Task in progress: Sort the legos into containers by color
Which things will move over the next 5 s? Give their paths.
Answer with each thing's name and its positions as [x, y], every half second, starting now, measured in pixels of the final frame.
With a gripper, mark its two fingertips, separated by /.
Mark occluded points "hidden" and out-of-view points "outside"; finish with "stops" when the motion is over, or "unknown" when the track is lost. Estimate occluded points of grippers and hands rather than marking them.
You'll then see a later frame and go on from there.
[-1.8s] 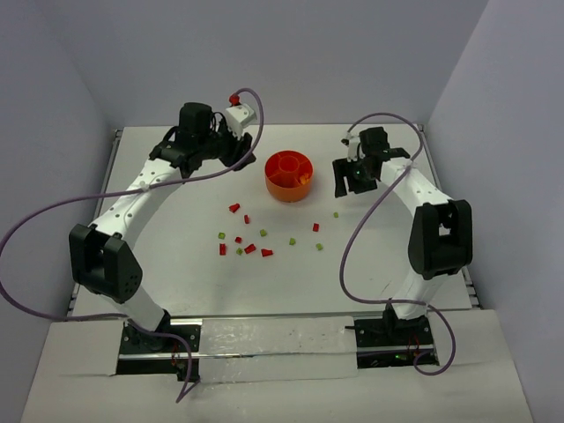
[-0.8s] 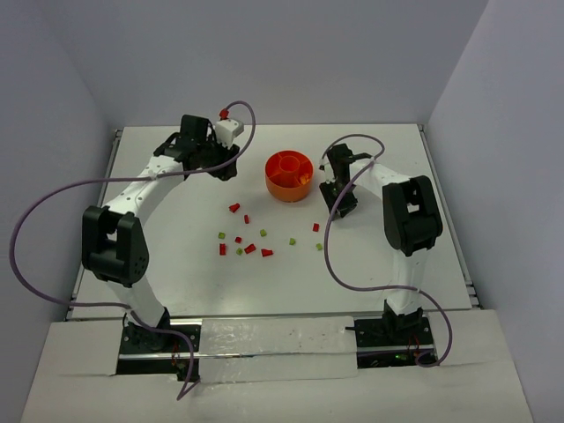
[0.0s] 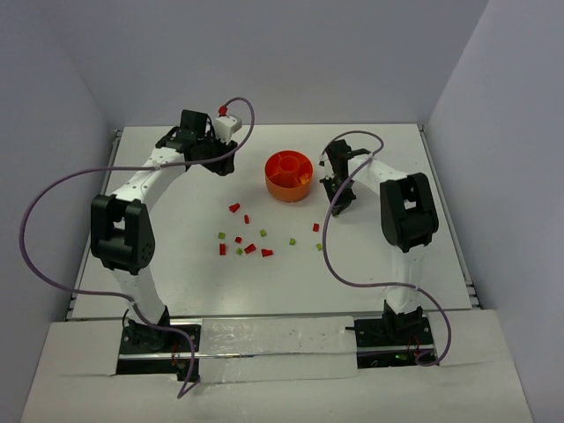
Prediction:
tiny green lego: [336, 214] [327, 184] [315, 145] [304, 151] [298, 152] hidden hidden hidden hidden hidden hidden
red sloped lego: [234, 208] [234, 208] [234, 208] [234, 208] [234, 208] [234, 208] [234, 208] [234, 208] [236, 202] [240, 189] [254, 166]
robot's left gripper: [224, 164]/[233, 170] [224, 160]/[234, 166] [225, 157]/[235, 163] [225, 158]/[236, 163] [220, 161]/[231, 166] [219, 173]/[229, 178] [220, 184]/[229, 189] [236, 198]/[244, 204] [237, 206]/[240, 209] [243, 181]/[244, 181] [261, 142]/[262, 142]
robot's right gripper: [335, 214]/[335, 214] [327, 181]/[327, 181] [315, 140]/[315, 140] [301, 147]/[301, 147] [295, 151]/[296, 151] [290, 156]/[300, 153] [290, 148]/[304, 144] [305, 137]/[330, 131] [314, 148]/[339, 142] [328, 179]/[351, 174] [328, 184]/[350, 179]

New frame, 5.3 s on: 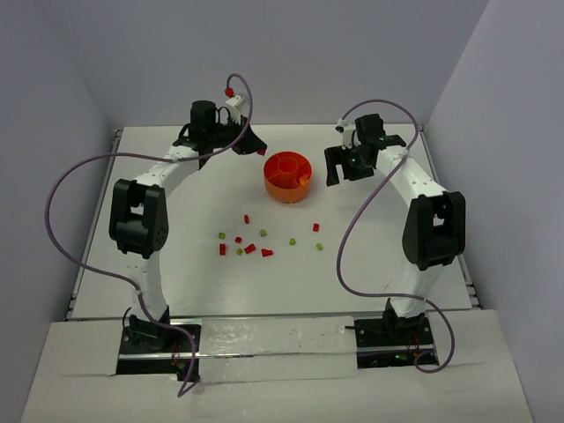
robot's left gripper: [266, 145]/[266, 146] [274, 149]/[274, 149] [274, 152]/[279, 155] [263, 138]/[269, 141] [224, 151]/[236, 154] [209, 165]/[223, 167] [204, 170]/[221, 173] [203, 187]/[218, 192] [205, 197]/[218, 204] [203, 201]/[217, 208] [203, 196]/[217, 202]
robot's right gripper: [328, 184]/[350, 179] [328, 184]/[351, 179] [328, 186]/[350, 181] [323, 222]/[334, 214] [316, 241]/[325, 232] [316, 249]/[325, 242] [319, 247]/[321, 245] [319, 202]/[321, 201] [306, 141]/[308, 140] [299, 143]/[302, 143] [297, 150]/[300, 149]

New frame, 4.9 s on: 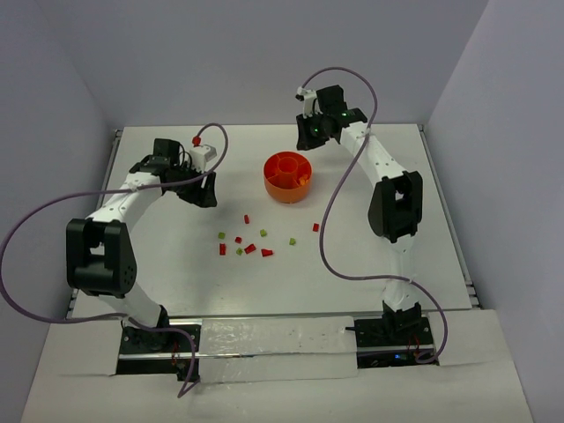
robot's left gripper: [203, 198]/[216, 204] [204, 196]/[218, 201] [226, 198]/[238, 202] [245, 210]/[256, 213] [239, 215]/[250, 218] [245, 218]/[247, 218] [244, 143]/[246, 143] [268, 144]/[269, 145] [274, 154]/[275, 154] [270, 157]/[277, 160] [265, 149]/[272, 152]
robot's right gripper: [297, 148]/[300, 147] [292, 154]/[302, 150] [289, 151]/[312, 143] [310, 133]/[335, 126] [317, 137]/[342, 131] [318, 140]/[343, 134] [324, 162]/[348, 154] [327, 170]/[351, 162] [327, 168]/[351, 160] [327, 170]/[350, 162] [325, 203]/[344, 196]

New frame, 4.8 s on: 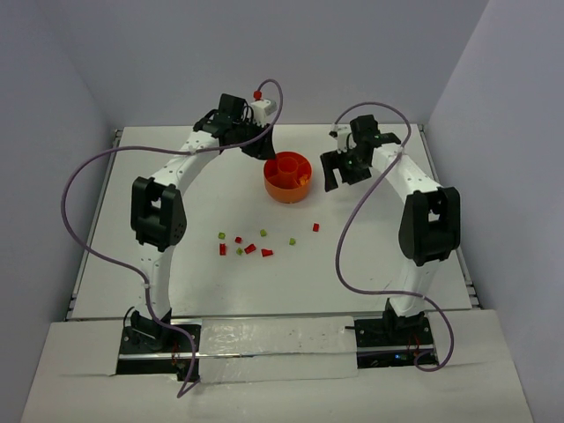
robot's left gripper: [268, 153]/[275, 157] [239, 146]/[247, 148] [216, 170]/[226, 173] [209, 180]/[220, 184] [206, 192]/[216, 196] [200, 216]/[211, 220] [199, 227]/[211, 231] [204, 229]/[216, 233] [205, 226]/[217, 230] [205, 226]/[217, 230] [208, 234]/[219, 238]
robot's right gripper: [326, 190]/[348, 184] [307, 220]/[319, 206] [286, 242]/[292, 225] [289, 249]/[294, 235] [293, 243]/[294, 239] [300, 164]/[303, 161] [302, 151]/[305, 149] [296, 146]/[300, 145] [295, 154]/[298, 153] [290, 159]/[301, 155] [288, 160]/[302, 155]

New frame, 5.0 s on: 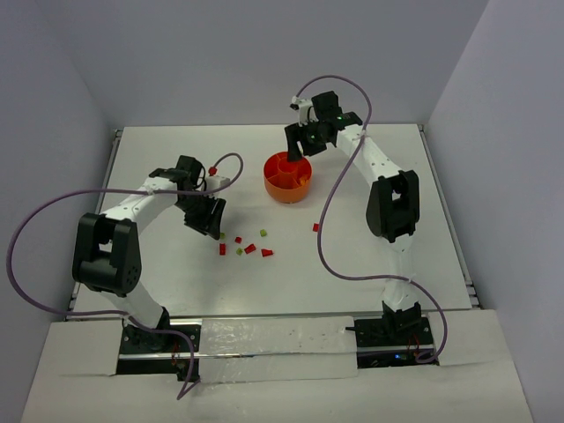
long red lego: [222, 249] [222, 249] [222, 249] hidden [237, 245] [237, 245] [237, 245] [236, 246] [233, 236] [248, 161] [263, 149]
robot's left gripper: [208, 234]/[219, 238] [208, 234]/[219, 237] [218, 244]/[229, 248] [218, 252]/[228, 256] [218, 247]/[228, 251] [233, 239]/[243, 244] [234, 240]/[244, 244] [235, 241]/[241, 244] [233, 231]/[237, 233] [246, 155]/[250, 157] [261, 144]/[265, 145]
robot's right gripper: [287, 161]/[302, 155] [283, 163]/[299, 156] [286, 153]/[308, 144] [297, 146]/[320, 138] [298, 144]/[322, 136] [300, 150]/[323, 141] [300, 149]/[324, 141] [300, 149]/[324, 141] [300, 149]/[324, 141] [303, 148]/[327, 140] [310, 149]/[334, 141]

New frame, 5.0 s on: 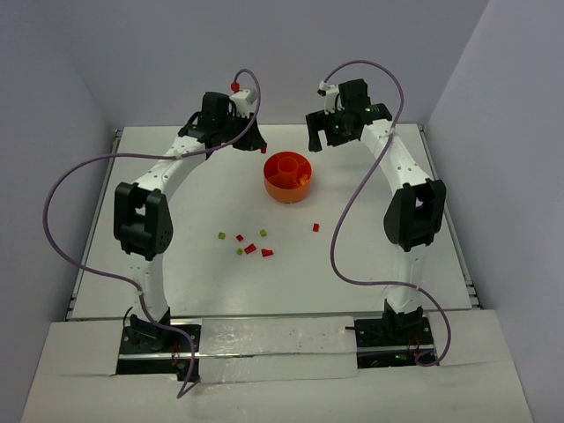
green lego: [263, 233] [263, 233] [263, 233] [263, 233] hidden hidden hidden hidden [291, 168] hidden hidden
robot's left gripper: [262, 144]/[265, 144] [268, 150]/[271, 151] [268, 154]/[276, 155] [232, 130]/[240, 131] [196, 169]/[204, 169] [188, 179]/[198, 180] [187, 180]/[197, 180] [187, 184]/[197, 185] [194, 201]/[203, 206] [251, 231]/[255, 241] [263, 235]/[267, 245]
robot's right gripper: [310, 149]/[334, 141] [313, 148]/[337, 140] [312, 151]/[335, 142] [287, 183]/[299, 168] [265, 230]/[264, 213] [266, 238]/[262, 220] [267, 240]/[262, 227] [264, 238]/[262, 232] [272, 211]/[272, 207] [304, 156]/[306, 153] [302, 146]/[304, 143]

